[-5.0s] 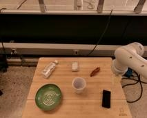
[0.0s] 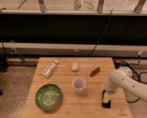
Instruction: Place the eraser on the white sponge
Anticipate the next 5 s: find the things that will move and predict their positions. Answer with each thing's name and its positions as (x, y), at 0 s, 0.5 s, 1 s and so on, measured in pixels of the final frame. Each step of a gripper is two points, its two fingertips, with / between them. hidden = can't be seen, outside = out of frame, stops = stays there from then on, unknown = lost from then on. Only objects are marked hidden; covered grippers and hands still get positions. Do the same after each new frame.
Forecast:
robot's right gripper: (104, 102)/(104, 86) (104, 103)/(104, 87) (104, 104)/(104, 89) (104, 105)/(104, 89) (103, 103)/(106, 88) (102, 101)/(109, 88) (103, 101)/(112, 91) (102, 101)/(111, 91) (101, 102)/(110, 92) (103, 100)/(108, 95) (105, 98)/(107, 96)

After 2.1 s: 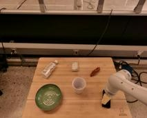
black rectangular eraser: (106, 99) (106, 99) (106, 99) (107, 99) (107, 99) (108, 99) (108, 99) (108, 98) (108, 96) (108, 95) (108, 94)
robot's right gripper: (103, 103)/(107, 88) (103, 101)/(110, 89) (103, 101)/(112, 91) (102, 101)/(111, 92) (101, 102)/(110, 92) (104, 99)/(108, 95) (105, 99)/(108, 96) (104, 100)/(109, 94) (106, 98)/(107, 97) (107, 98)/(107, 97) (107, 97)/(108, 96)

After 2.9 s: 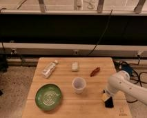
black rectangular eraser: (108, 99) (108, 98) (108, 97) (108, 95) (108, 94) (108, 93) (108, 92) (108, 91) (108, 90) (108, 88) (107, 87)
robot's right gripper: (105, 98)/(107, 96) (103, 101)/(109, 94) (106, 98)/(107, 96) (106, 98)/(107, 97) (107, 97)/(108, 96) (107, 96)/(108, 94) (107, 94)/(108, 92) (105, 93)/(108, 89) (105, 90)/(106, 88) (104, 87)/(105, 85) (103, 85)/(104, 84)

